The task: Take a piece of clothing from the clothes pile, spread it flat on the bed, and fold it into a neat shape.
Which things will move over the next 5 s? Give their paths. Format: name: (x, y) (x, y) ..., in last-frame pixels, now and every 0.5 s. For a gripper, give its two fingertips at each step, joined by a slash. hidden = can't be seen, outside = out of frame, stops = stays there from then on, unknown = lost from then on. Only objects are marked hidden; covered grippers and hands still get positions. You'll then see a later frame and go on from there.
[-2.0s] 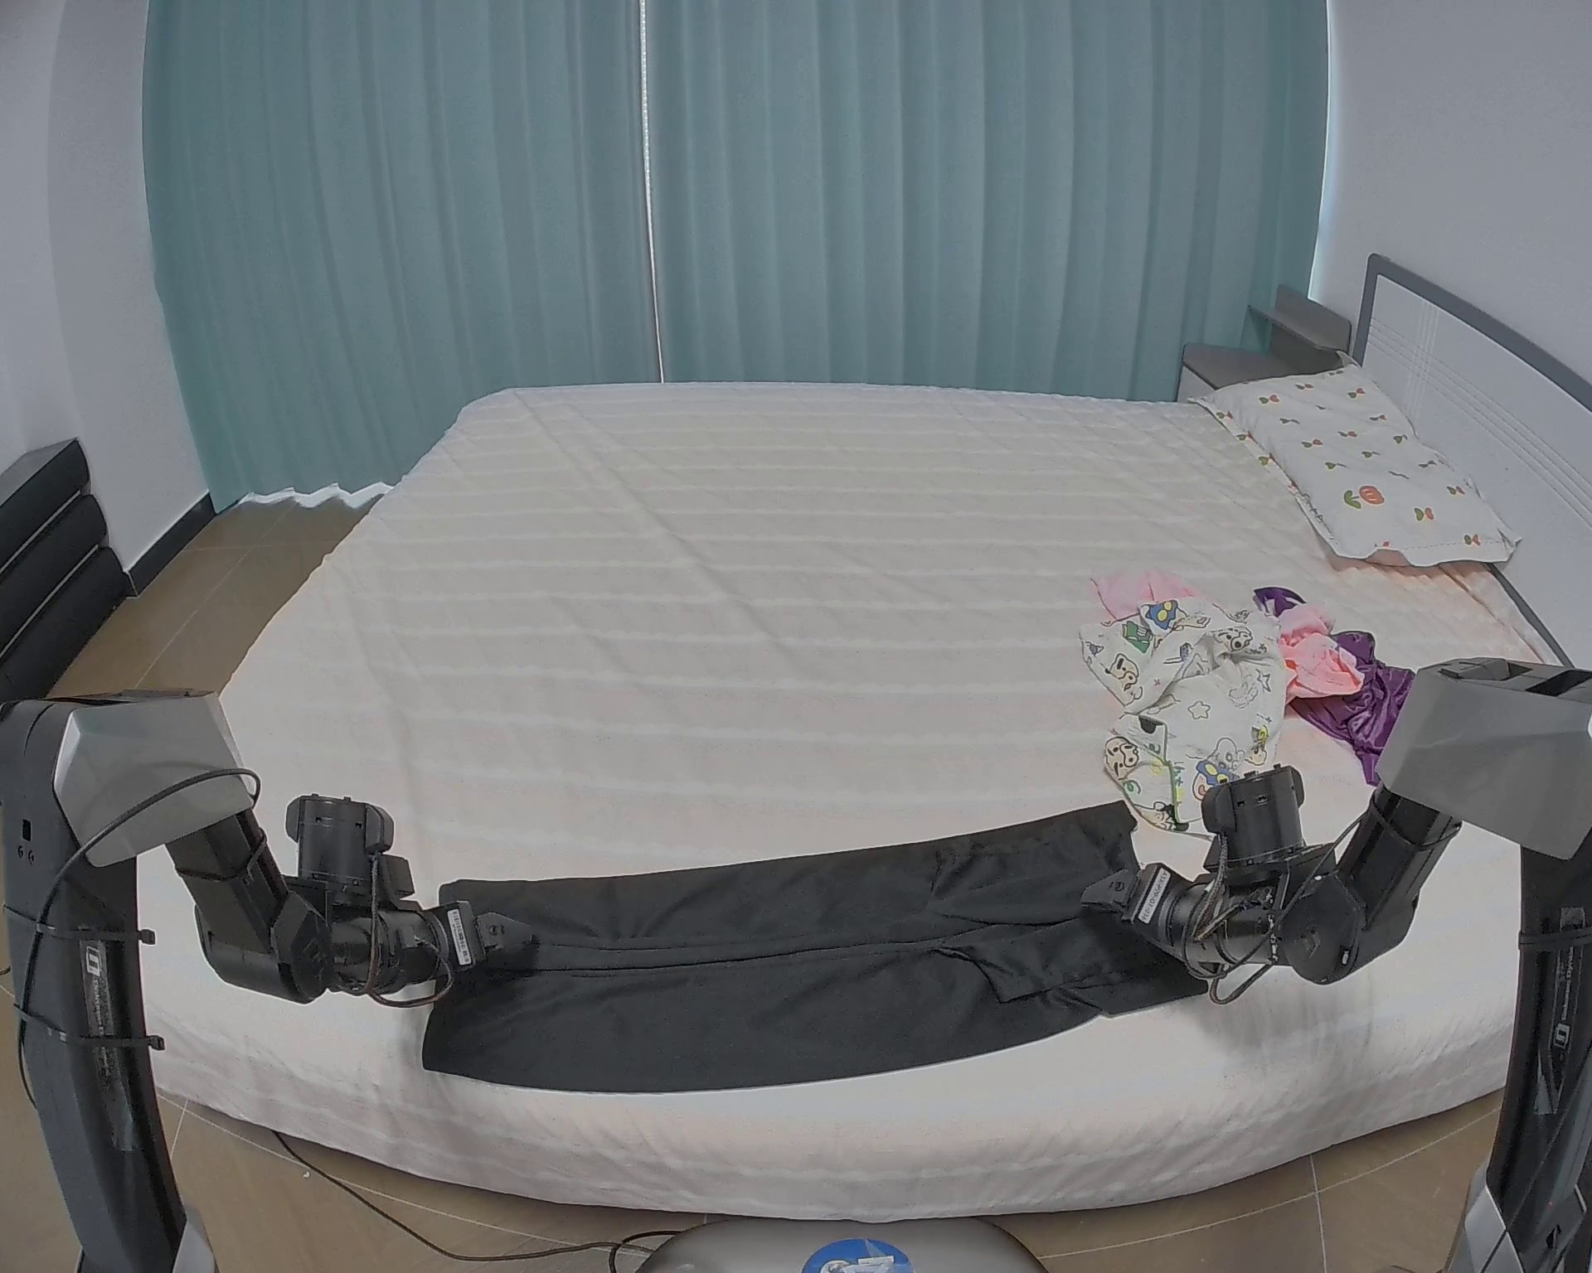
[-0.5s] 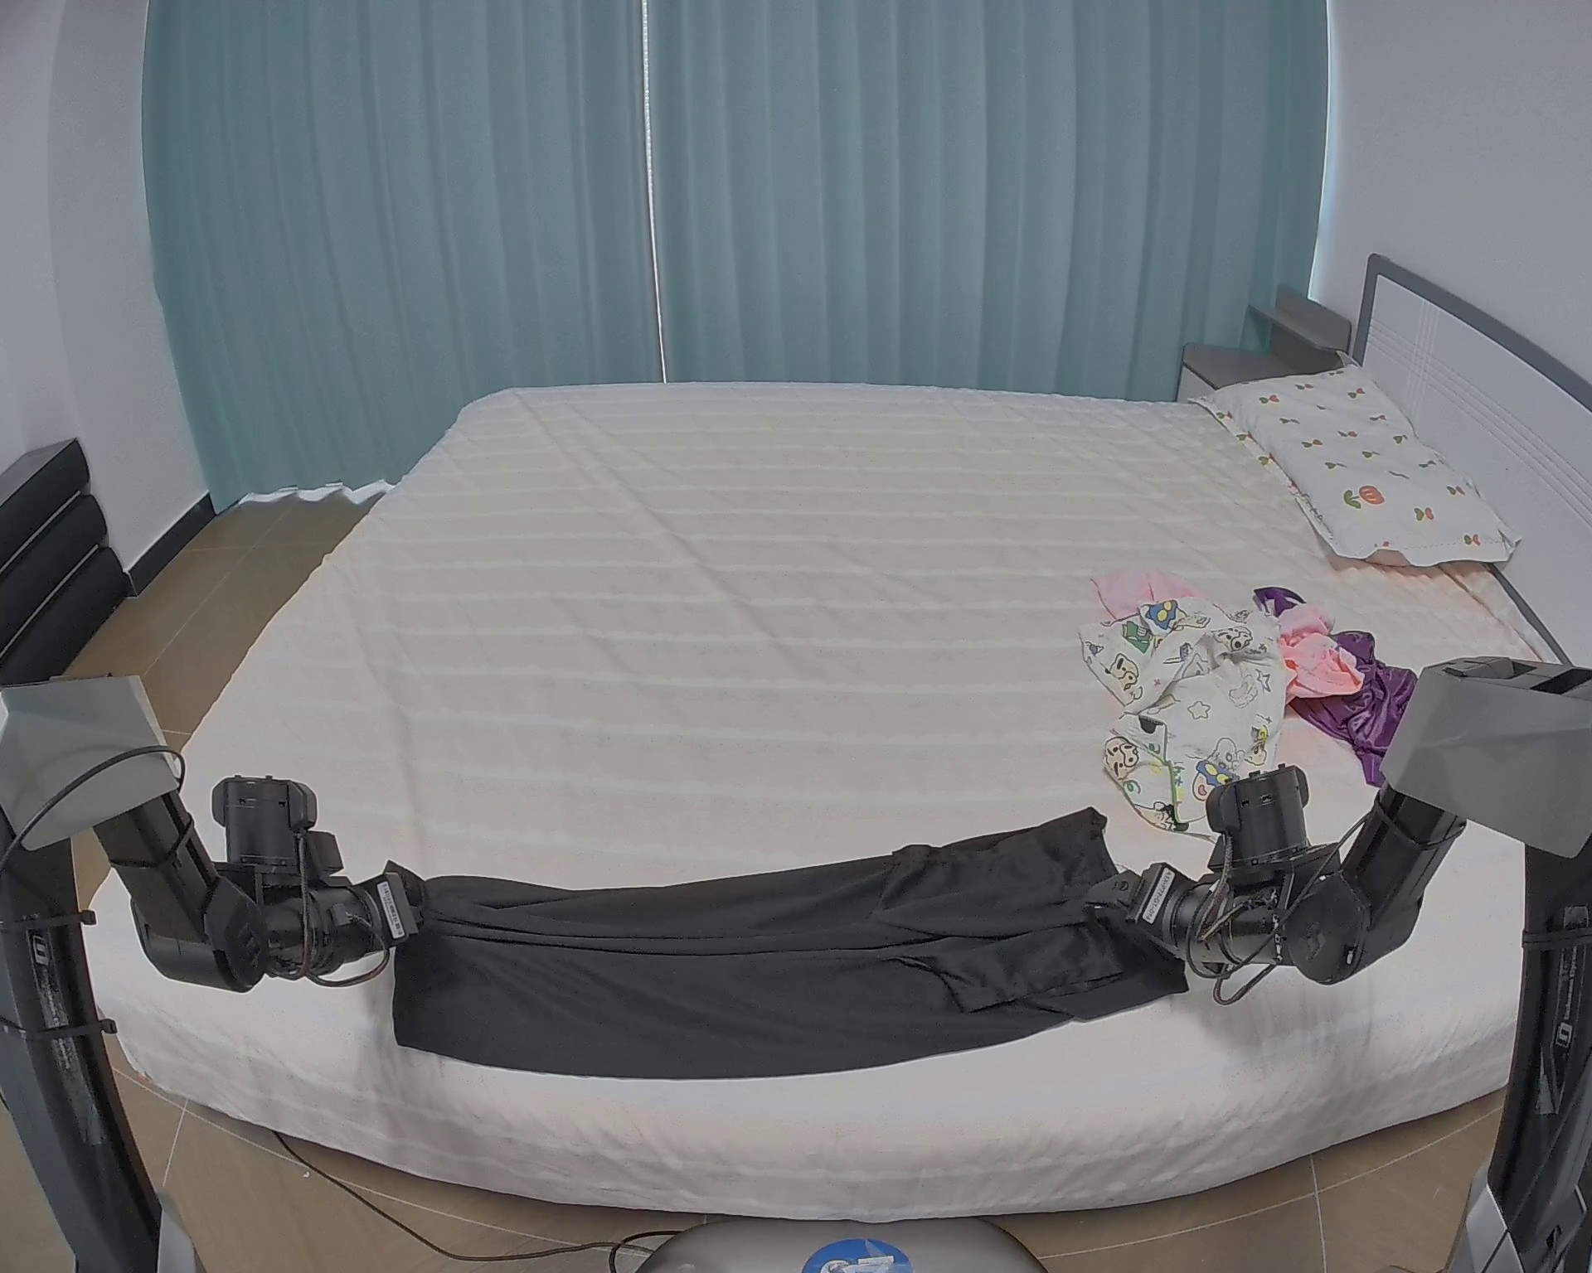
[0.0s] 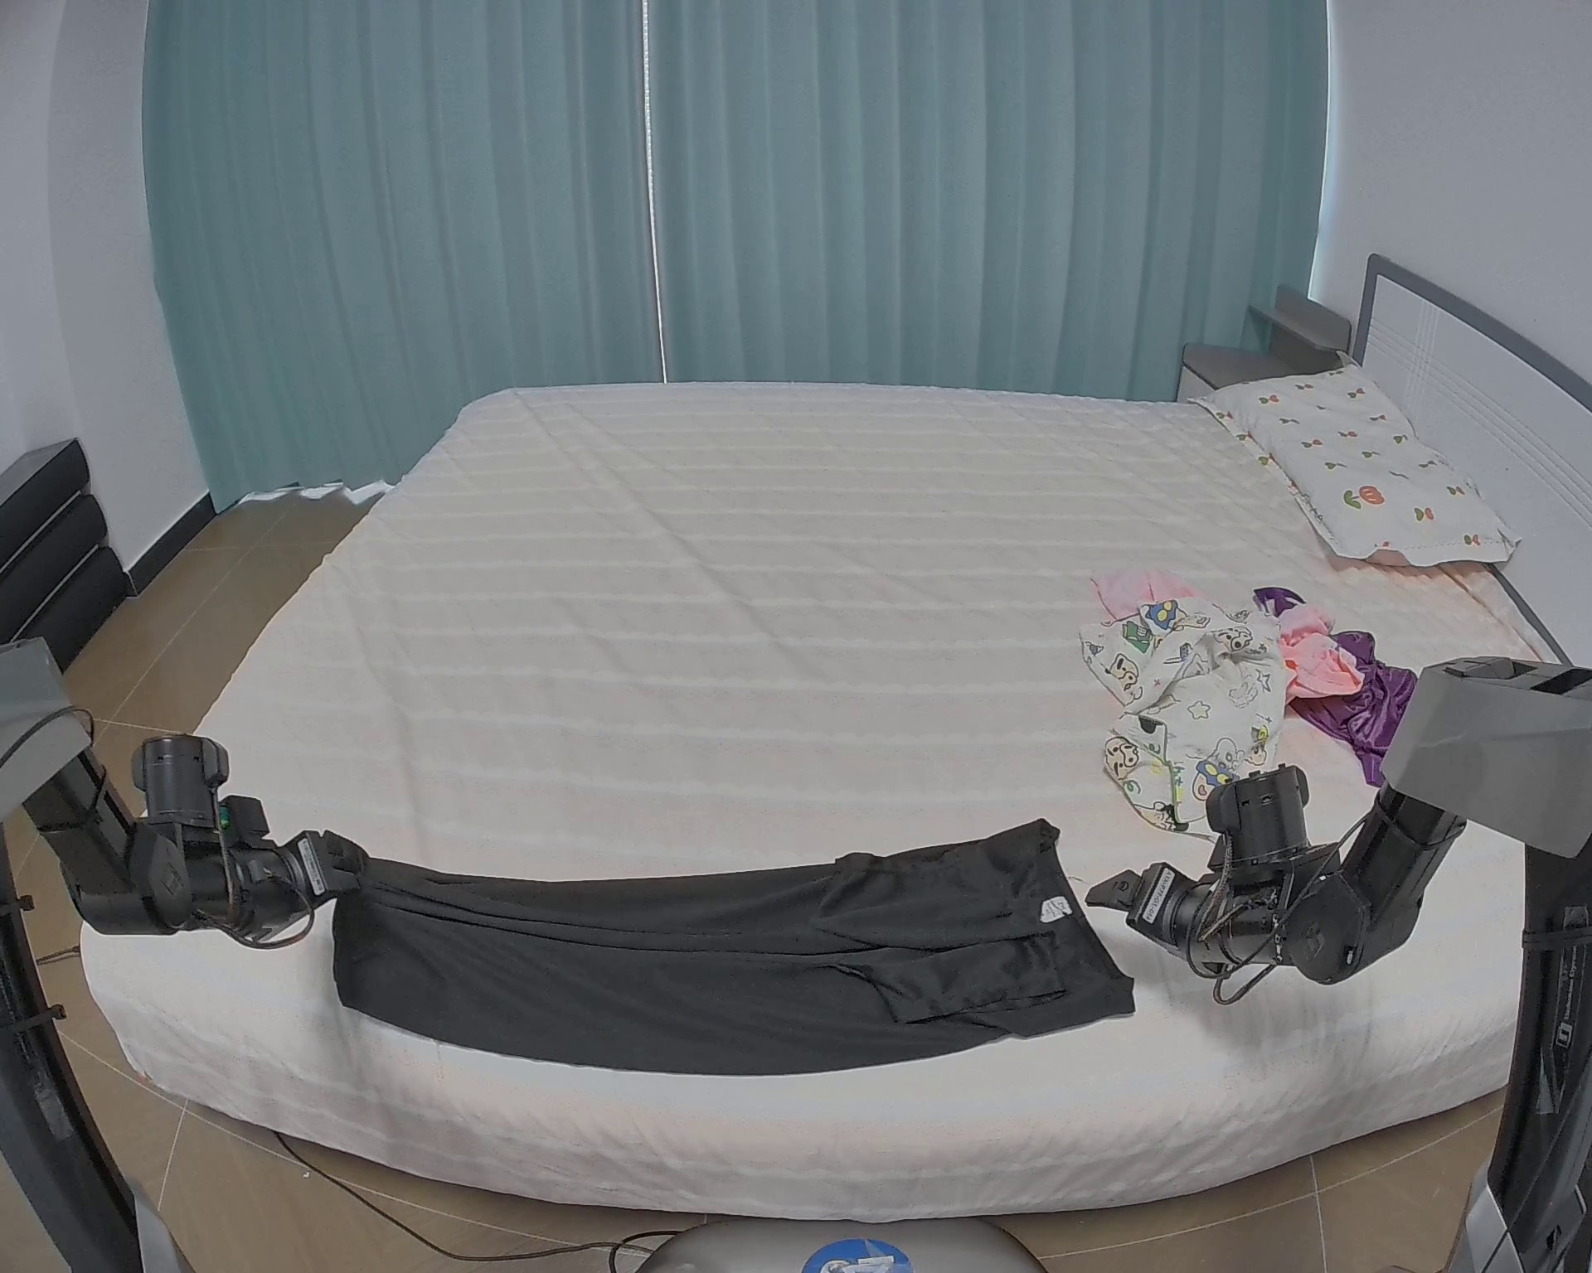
black trousers: (734, 957) (716, 957) (719, 937) (721, 924) (705, 922) (664, 920) (604, 920) (567, 922) (565, 927) (565, 927) (584, 928)
robot's left gripper: (344, 880)/(349, 877) (345, 868)/(350, 865) (354, 854)/(359, 850) (406, 846)/(410, 842) (449, 846)/(454, 842) (509, 832)/(515, 828) (611, 826)/(618, 822) (666, 856)/(689, 844) (628, 847)/(715, 773) (536, 859)/(608, 767) (495, 876)/(558, 780)

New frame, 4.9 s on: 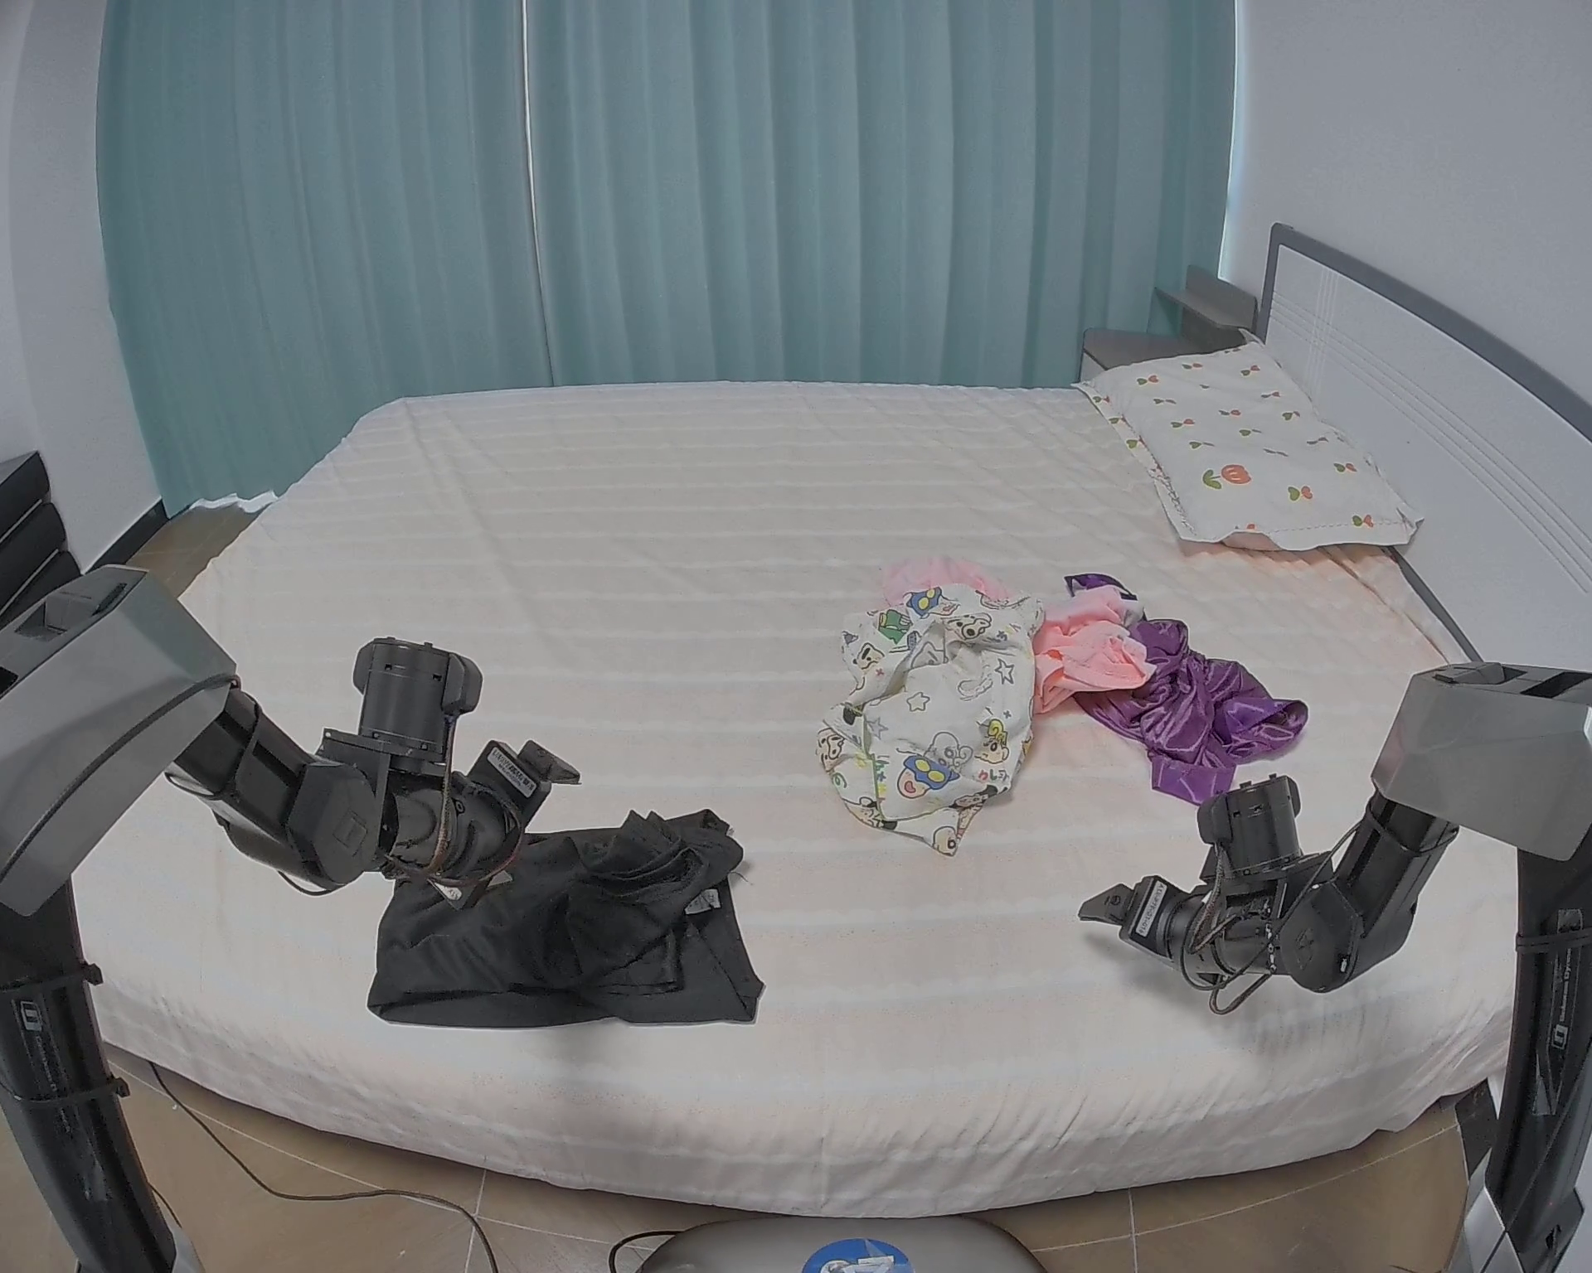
black trousers: (565, 927) (660, 932) (755, 936) (851, 940) (853, 945) (854, 945) (858, 945) (863, 945) (866, 982) (868, 1020) (868, 1021)
robot's left gripper: (504, 874)/(568, 779) (476, 880)/(536, 784) (462, 884)/(520, 787) (452, 935)/(505, 836) (456, 955)/(507, 855) stops
robot's right gripper: (1087, 905)/(1167, 950) (1075, 873)/(1155, 919) (989, 881)/(1083, 918) (933, 884)/(1043, 901) (883, 893)/(999, 892) (946, 913)/(962, 912) (1030, 943)/(1037, 943) (986, 939)/(1096, 943) (951, 860)/(1056, 889) (923, 910)/(1023, 934) (984, 921)/(990, 923)

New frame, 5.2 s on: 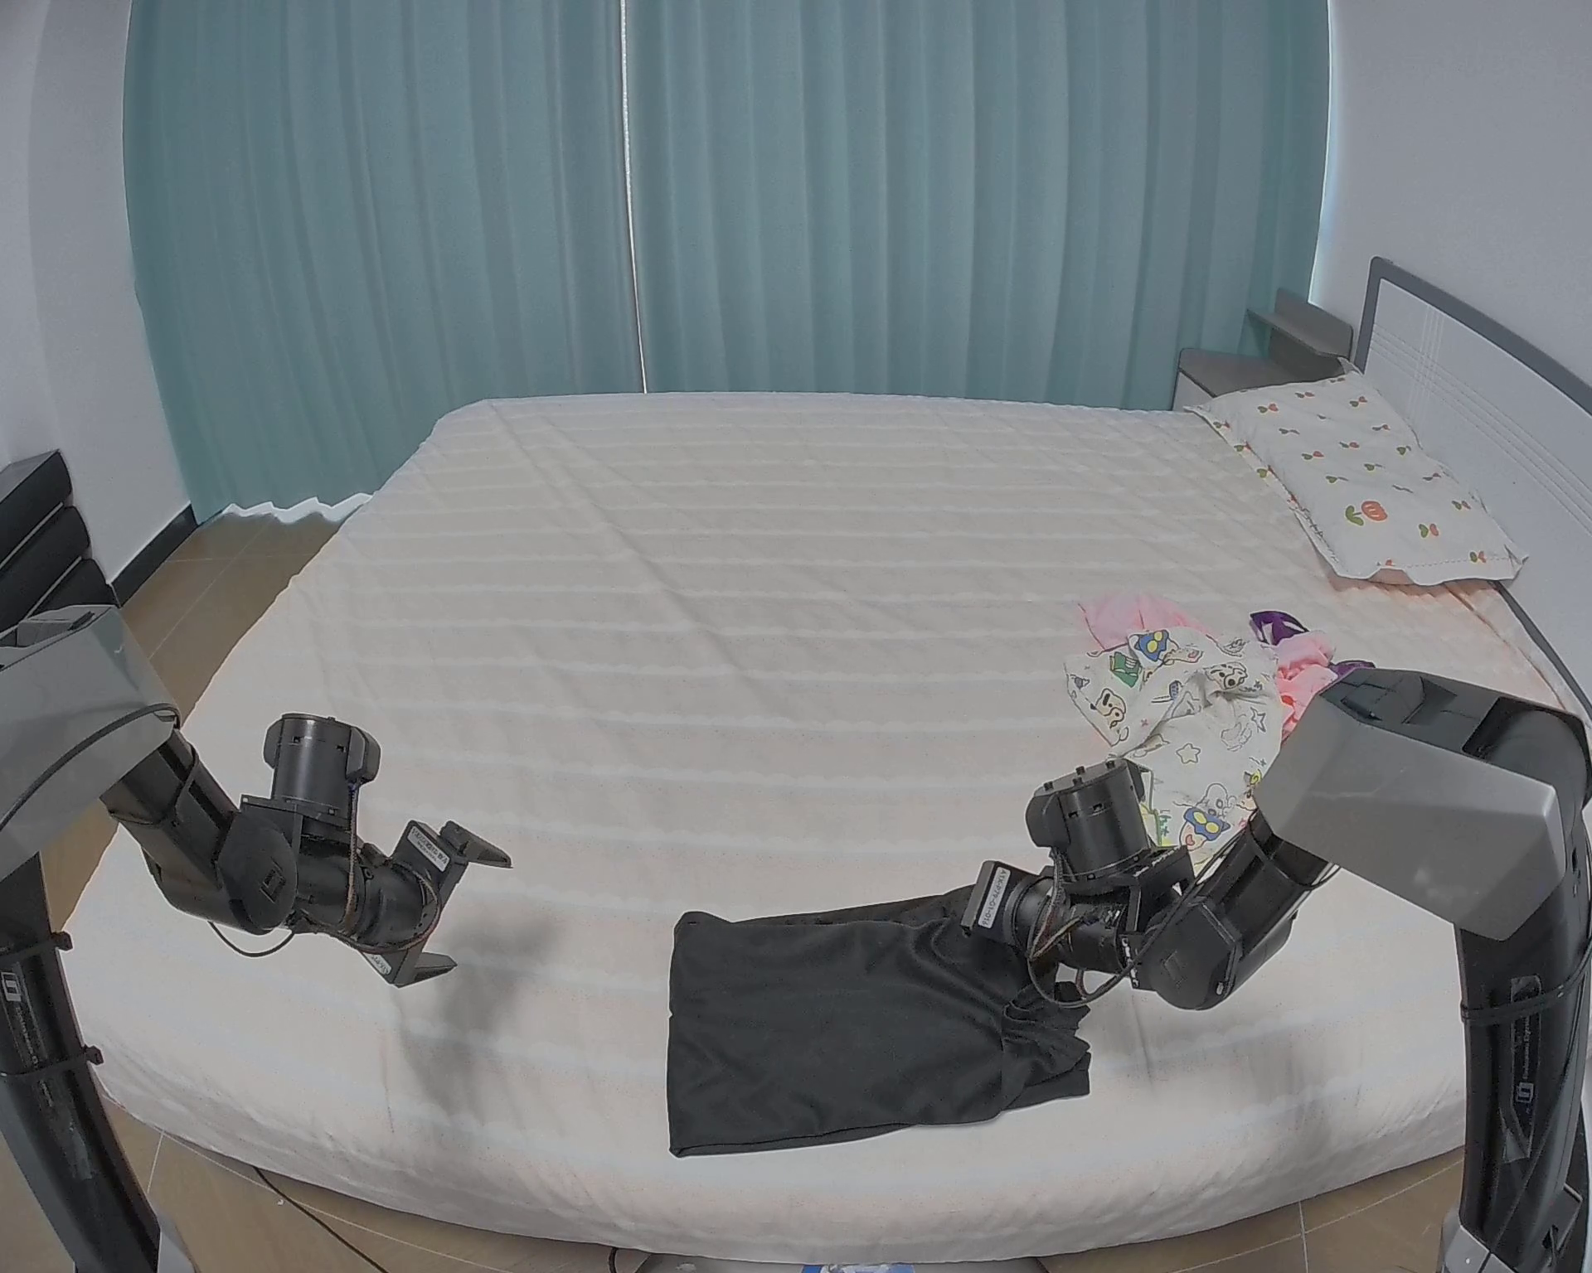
black trousers: (868, 1022) (868, 1022) (868, 1022) (868, 1022) (868, 1022) (868, 1022) (871, 1019) (873, 1009) (873, 972) (873, 957) (875, 957)
robot's right gripper: (987, 895)/(993, 897) (957, 848)/(1049, 886) (986, 882)/(1016, 898) (1034, 880)/(1040, 884) (961, 862)/(1045, 908) (1005, 890)/(1010, 893) (1020, 866)/(1042, 881) (1002, 883)/(1091, 921) (1002, 960)/(1098, 968) (1002, 935)/(1098, 948) (1049, 981)/(1151, 973)

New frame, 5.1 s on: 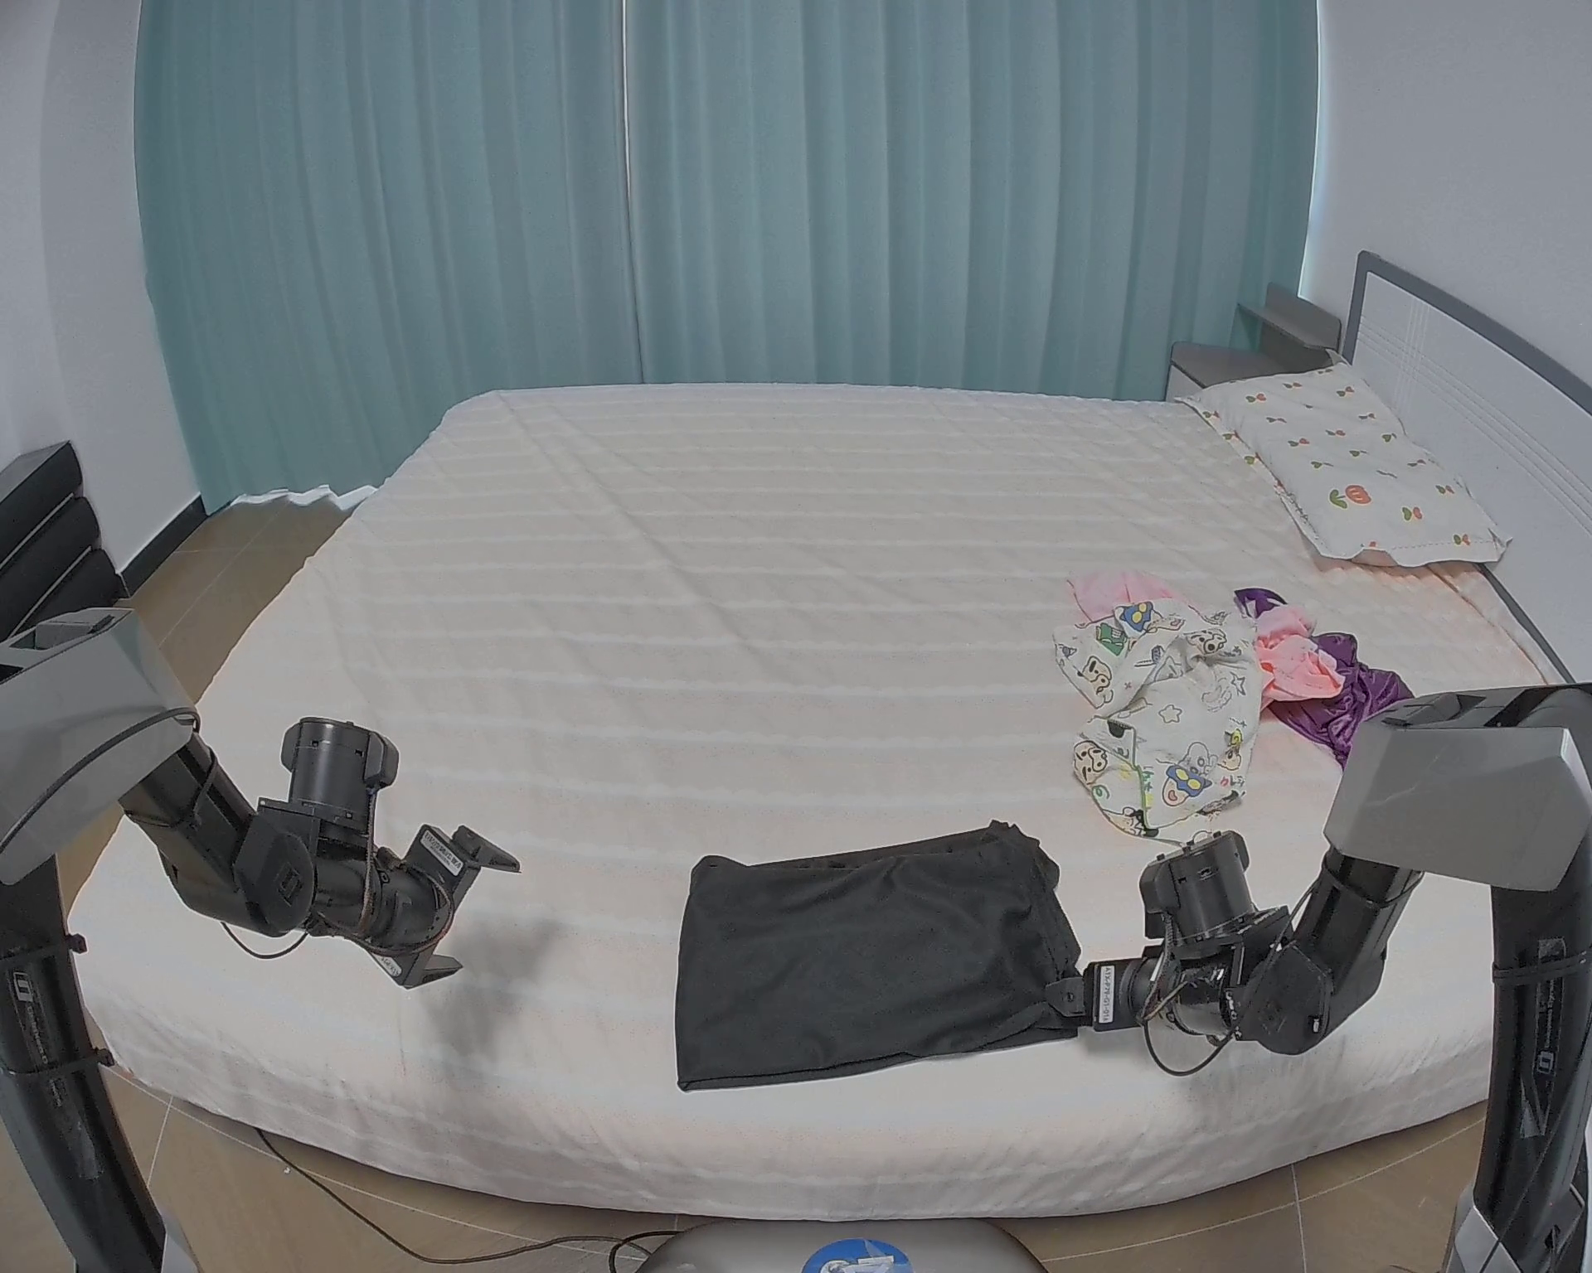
black trousers: (876, 957) (878, 957) (881, 957) (883, 957) (884, 975) (887, 1014) stops
robot's right gripper: (1061, 985)/(1163, 976) (1066, 956)/(1162, 960) (1059, 958)/(1091, 962) (1091, 973)/(1098, 973) (1034, 896)/(1125, 924) (1002, 846)/(1086, 883) (1044, 887)/(1049, 889) (1066, 865)/(1070, 867) (1077, 878)/(1082, 880) (1056, 859)/(1113, 893) (1041, 906)/(1125, 936)

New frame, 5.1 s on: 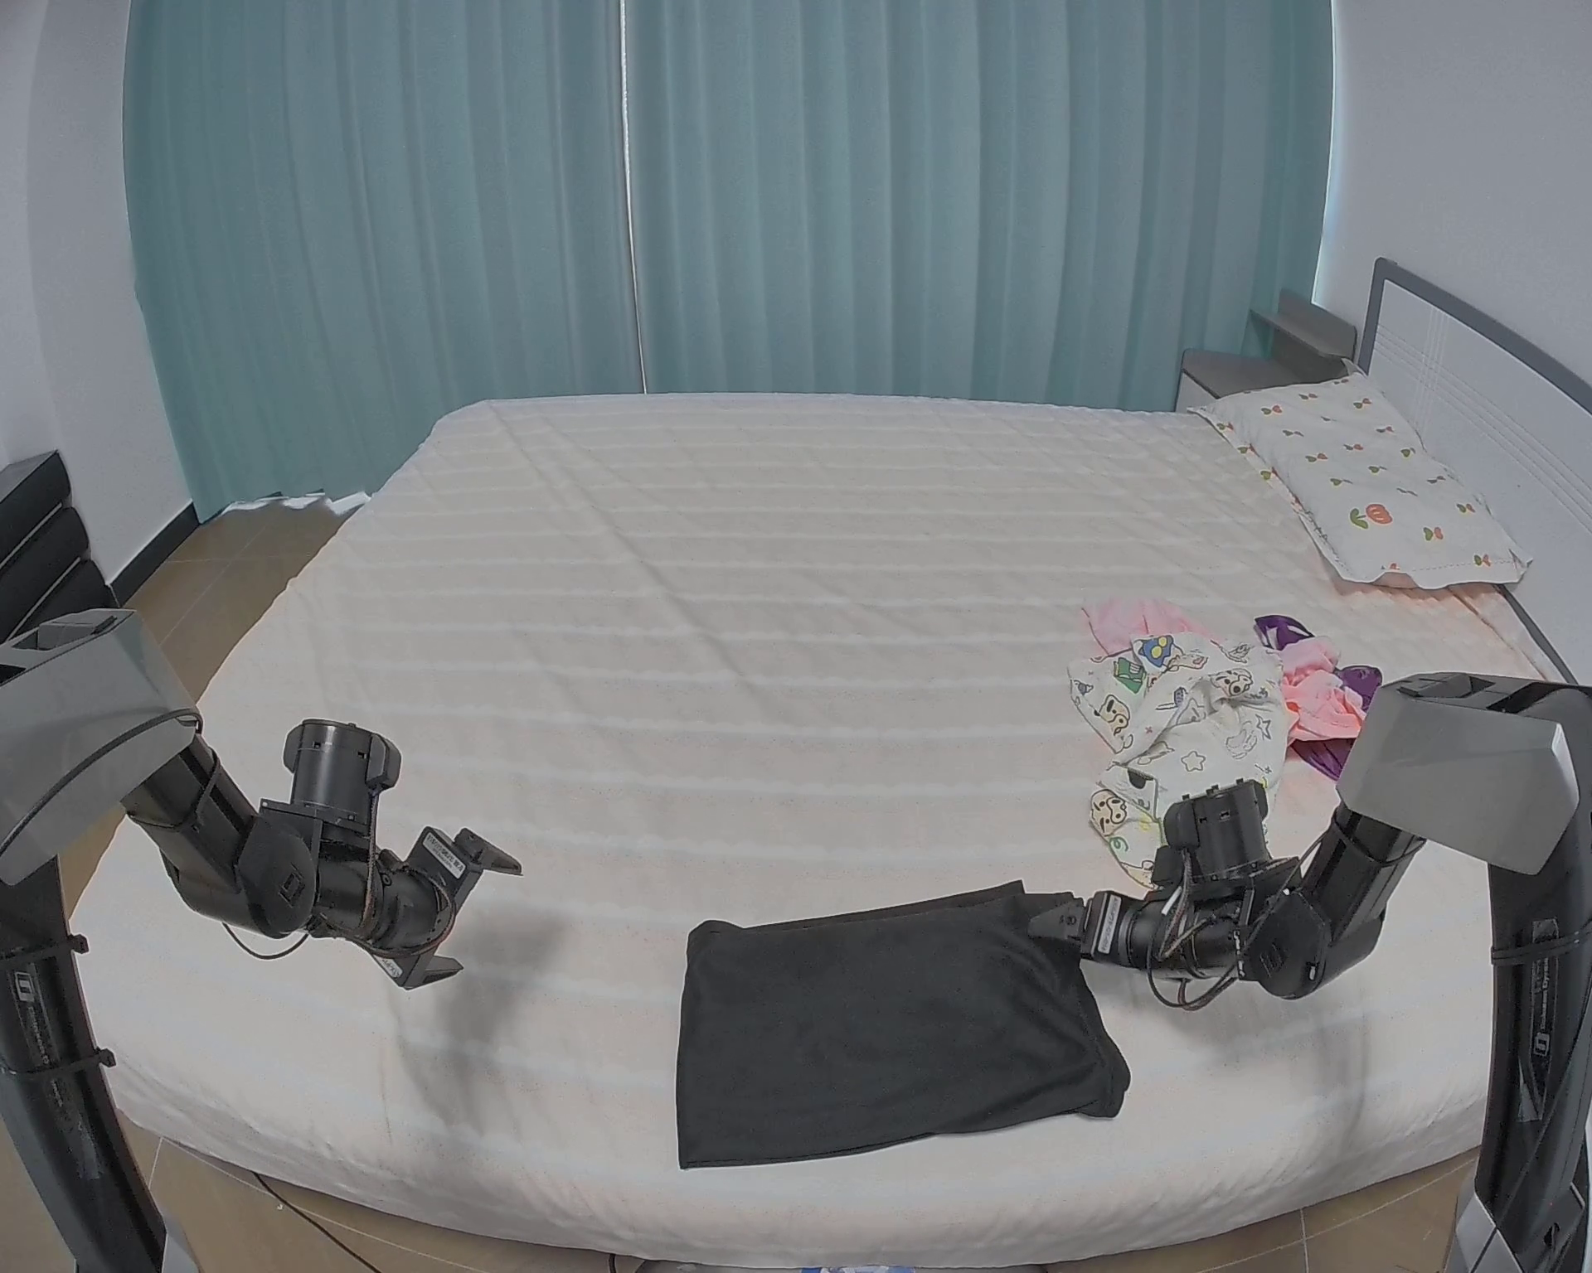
black trousers: (888, 1024) (889, 981) (891, 967) (891, 967) (882, 969) (838, 977) (838, 998) (838, 1020) (852, 1022) (875, 1023) (878, 1024)
robot's right gripper: (1036, 933)/(1122, 954) (1025, 986)/(1109, 994) (1081, 1006)/(1086, 1006) (1038, 985)/(1123, 992) (1032, 917)/(1118, 939) (991, 921)/(1074, 938) (976, 959)/(1060, 961) (939, 990)/(1026, 978) (947, 982)/(1037, 976) (1006, 958)/(1095, 961) (985, 977)/(1075, 968)

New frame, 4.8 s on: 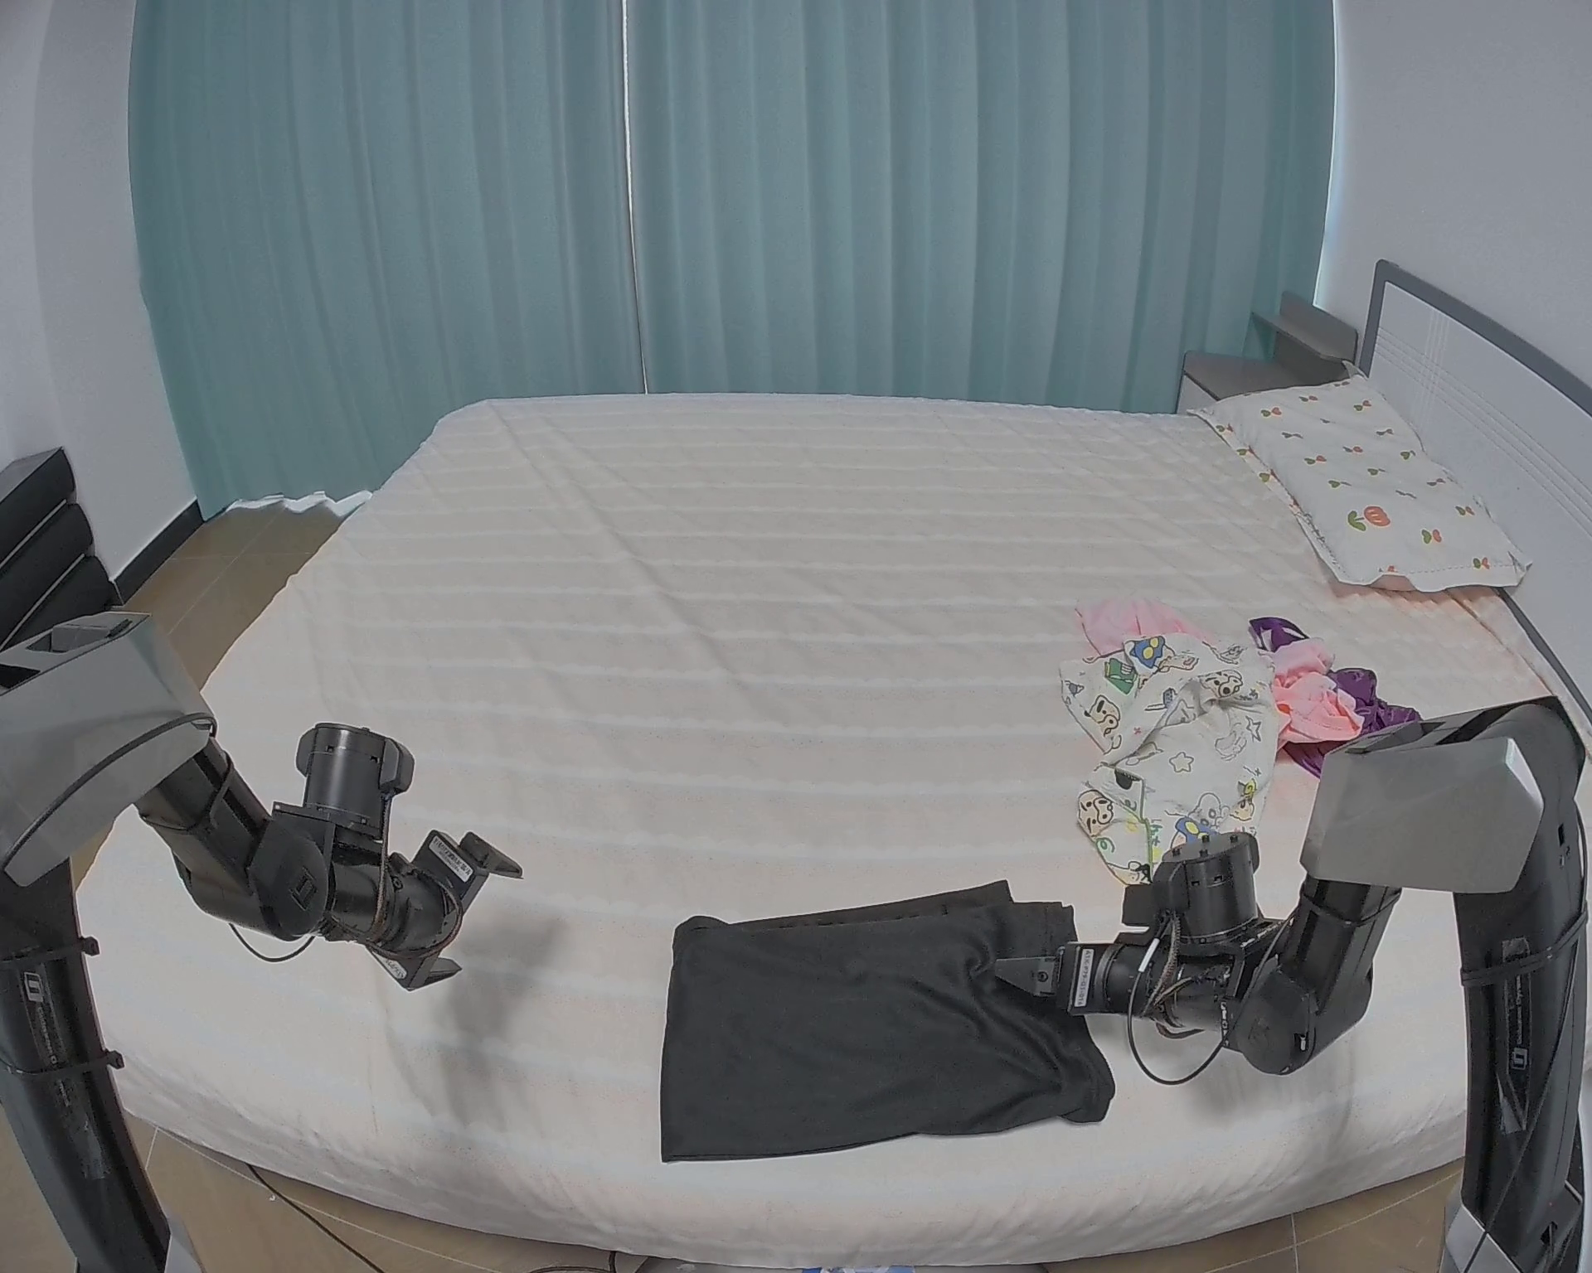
black trousers: (878, 1024) (878, 1024) (878, 1024) (887, 1022) (903, 1009) (909, 995) (912, 996) (914, 997) (915, 997) (905, 1002) (891, 1017)
robot's right gripper: (998, 958)/(1086, 956) (962, 999)/(1048, 986) (987, 1003)/(1001, 1001) (1013, 991)/(1021, 991) (1029, 975)/(1037, 976) (1044, 958)/(1052, 959) (1049, 953)/(1056, 954) (1050, 956)/(1058, 957) (1051, 957)/(1059, 958) (1037, 967)/(1060, 969) (1014, 942)/(1095, 955)

